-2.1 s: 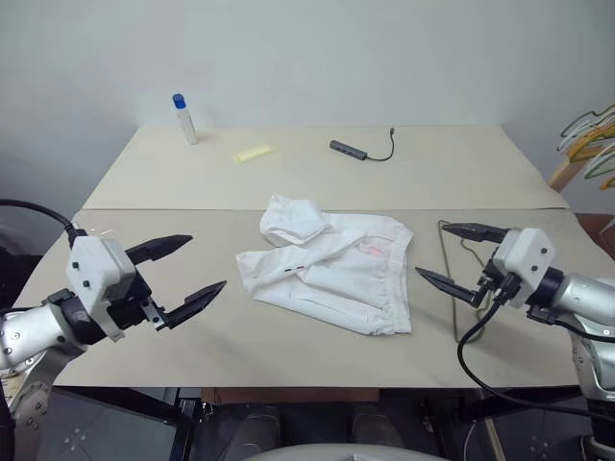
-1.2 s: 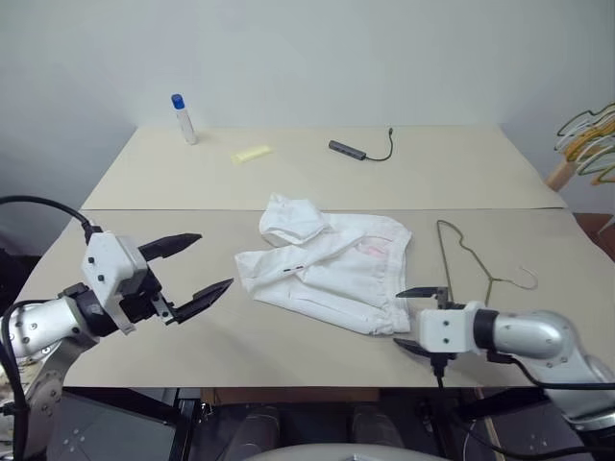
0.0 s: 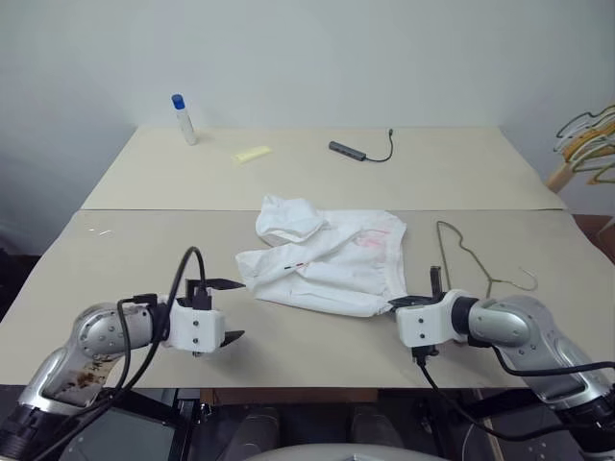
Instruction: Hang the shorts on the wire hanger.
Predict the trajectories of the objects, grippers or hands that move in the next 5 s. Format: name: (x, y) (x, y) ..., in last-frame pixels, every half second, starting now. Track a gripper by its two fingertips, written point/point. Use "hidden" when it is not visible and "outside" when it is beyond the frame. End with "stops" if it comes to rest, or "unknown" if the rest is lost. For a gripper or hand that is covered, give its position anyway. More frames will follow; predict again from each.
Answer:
white shorts: (328, 260) (328, 260) (324, 260) (323, 260) (321, 260) (317, 249) (316, 153) (312, 113) (302, 203) (284, 253) (278, 281)
green wire hanger: (474, 282) (474, 282) (465, 279) (463, 279) (461, 277) (459, 274) (456, 270) (429, 255) (420, 250) (428, 257) (435, 264)
left gripper: (246, 285)/(245, 331) (256, 267)/(247, 304) (244, 253)/(240, 286) (268, 262)/(254, 291) (249, 272)/(247, 279) (218, 267)/(217, 271) (240, 174)/(239, 178) (212, 119)/(212, 123) (189, 232)/(189, 235) (185, 346)/(185, 349) (201, 400)/(198, 410)
right gripper: (388, 302)/(390, 309) (388, 302)/(390, 309) (388, 301)/(390, 308) (386, 300)/(388, 308) (388, 299)/(390, 308) (396, 262)/(397, 270) (396, 127)/(396, 133) (407, 135)/(405, 143) (377, 197)/(377, 205) (363, 253)/(367, 262) (375, 280)/(379, 291)

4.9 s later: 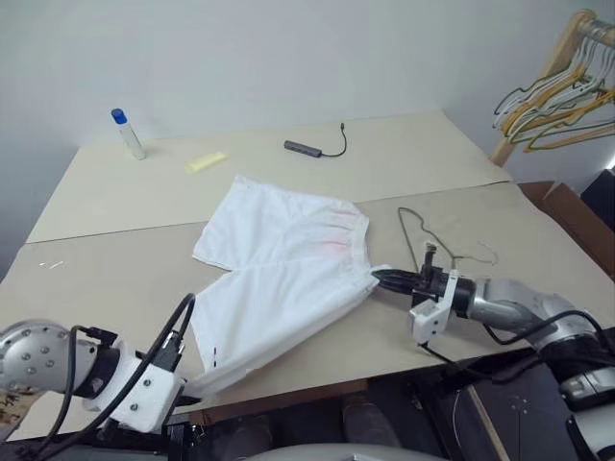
white shorts: (278, 276) (281, 302) (286, 301) (286, 301) (279, 304) (267, 310) (258, 314) (253, 316) (262, 313) (270, 309) (273, 308)
green wire hanger: (434, 263) (435, 265) (443, 268) (443, 268) (416, 240) (389, 198) (375, 191) (361, 189) (351, 199) (341, 208) (367, 223)
left gripper: (202, 399)/(201, 401) (196, 407)/(186, 442) (225, 236)/(236, 294) (253, 222)/(269, 275) (268, 196)/(287, 242) (286, 158)/(307, 195) (300, 202)/(308, 219) (304, 228)/(305, 233) (296, 231)/(297, 236) (288, 234)/(290, 239) (285, 223)/(289, 244)
right gripper: (371, 274)/(377, 282) (389, 303)/(390, 324) (458, 263)/(435, 300) (449, 290)/(443, 305) (448, 263)/(449, 274) (446, 203)/(447, 208) (431, 195)/(431, 201) (418, 196)/(417, 202) (407, 217)/(406, 222) (396, 237)/(394, 243) (407, 261)/(405, 266)

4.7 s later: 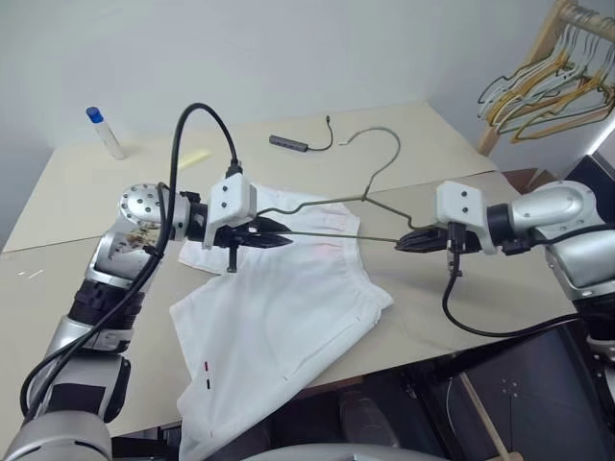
white shorts: (272, 308) (273, 307) (275, 307) (278, 303) (283, 298) (287, 293) (263, 302) (259, 305) (257, 306) (257, 306) (271, 305)
green wire hanger: (345, 208) (382, 232) (418, 256) (405, 244) (381, 216) (357, 188) (323, 199) (321, 194) (318, 183) (310, 182) (293, 196)
left gripper: (291, 230)/(293, 241) (281, 218)/(286, 245) (270, 206)/(279, 250) (265, 192)/(276, 240) (261, 172)/(274, 221) (257, 152)/(272, 203) (274, 189)/(271, 221) (271, 211)/(273, 214) (268, 209)/(270, 211) (261, 211)/(263, 214) (247, 226)/(249, 229)
right gripper: (397, 242)/(395, 248) (413, 273)/(412, 278) (429, 304)/(429, 308) (424, 295)/(423, 299) (415, 262)/(414, 266) (406, 230)/(405, 234) (382, 229)/(380, 234) (397, 224)/(391, 238) (397, 231)/(381, 254) (357, 258)/(344, 270) (358, 253)/(362, 259)

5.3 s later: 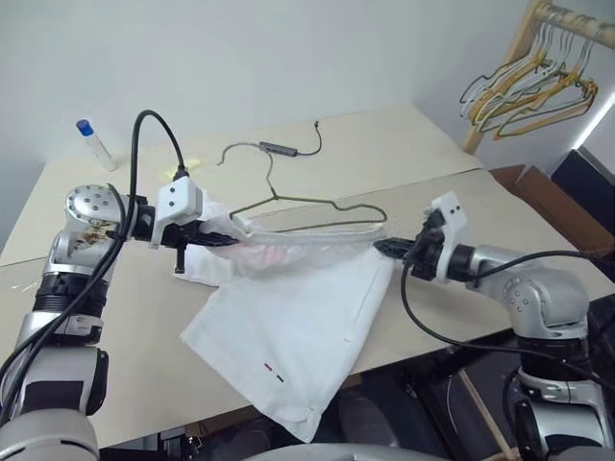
white shorts: (285, 303) (290, 306) (291, 306) (291, 307) (292, 307) (289, 309) (290, 309) (299, 301) (306, 295) (302, 301) (298, 307)
green wire hanger: (282, 210) (282, 215) (279, 216) (275, 223) (274, 237) (272, 249) (280, 249) (290, 234) (299, 222) (293, 238) (288, 256)
left gripper: (237, 239)/(239, 242) (238, 244)/(240, 246) (236, 246)/(239, 248) (233, 251)/(236, 253) (231, 256)/(233, 258) (229, 258)/(231, 260) (233, 253)/(236, 255) (243, 240)/(246, 242) (251, 230)/(254, 231) (258, 223)/(259, 241) (261, 224)/(259, 253)
right gripper: (373, 243)/(377, 248) (380, 243)/(383, 248) (381, 245)/(384, 249) (382, 244)/(385, 248) (383, 243)/(386, 248) (376, 238)/(375, 243) (367, 233)/(362, 239) (354, 238)/(350, 245) (342, 243)/(339, 250) (343, 252)/(340, 258) (343, 263)/(339, 269)

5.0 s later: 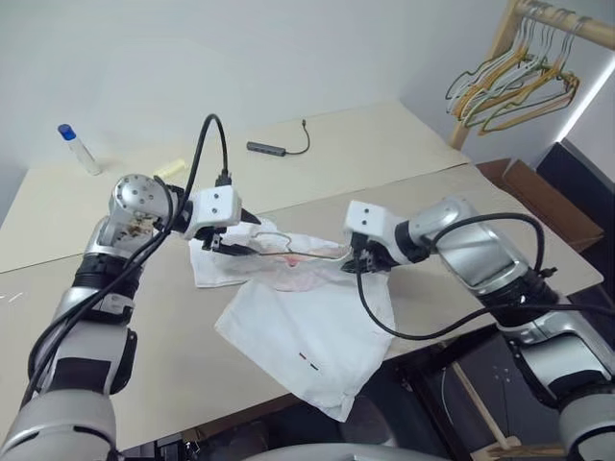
white shorts: (298, 307) (298, 306) (298, 304) (297, 304) (296, 303) (306, 294) (315, 283) (316, 281) stops
green wire hanger: (288, 256) (291, 262) (293, 266) (293, 266) (287, 254) (287, 230) (294, 215) (295, 213) (297, 214) (298, 210) (309, 201)
left gripper: (261, 224)/(259, 253) (248, 237)/(243, 266) (240, 247)/(234, 275) (249, 268)/(252, 272) (246, 253)/(249, 255) (245, 232)/(248, 235) (251, 220)/(254, 223) (250, 219)/(253, 221) (252, 218)/(255, 221) (253, 218)/(256, 221) (261, 193)/(267, 219)
right gripper: (343, 263)/(339, 269) (341, 265)/(338, 271) (340, 267)/(337, 273) (340, 267)/(337, 272) (335, 263)/(332, 269) (361, 207)/(347, 244) (385, 195)/(365, 232) (375, 193)/(362, 222) (361, 206)/(357, 236) (359, 219)/(357, 231) (368, 223)/(365, 231)

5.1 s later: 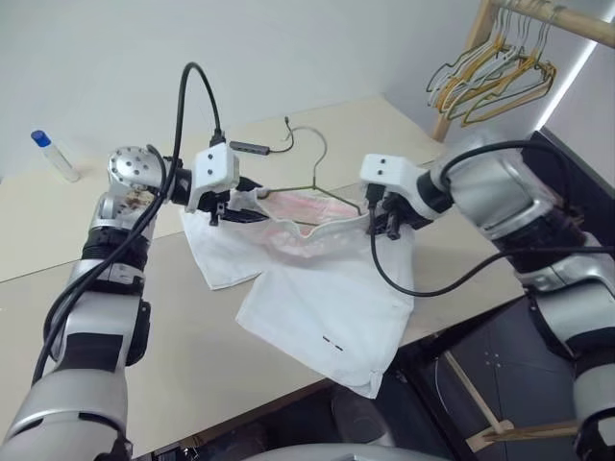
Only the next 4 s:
white shorts: (314, 279) (330, 276) (400, 259) (512, 224) (566, 242) (590, 255) (597, 264) (595, 275) (596, 346)
green wire hanger: (311, 199) (369, 194) (489, 190) (601, 149) hidden hidden hidden hidden hidden
left gripper: (263, 186)/(270, 218) (268, 116)/(284, 163) (297, 90)/(325, 125) (306, 75)/(338, 109) (304, 79)/(336, 114) (305, 83)/(337, 120) (302, 82)/(337, 120) (278, 94)/(316, 132) (234, 201)/(262, 244)
right gripper: (370, 224)/(367, 231) (397, 247)/(394, 252) (474, 244)/(472, 249) (575, 209)/(573, 215) outside outside outside outside (401, 137)/(377, 182)

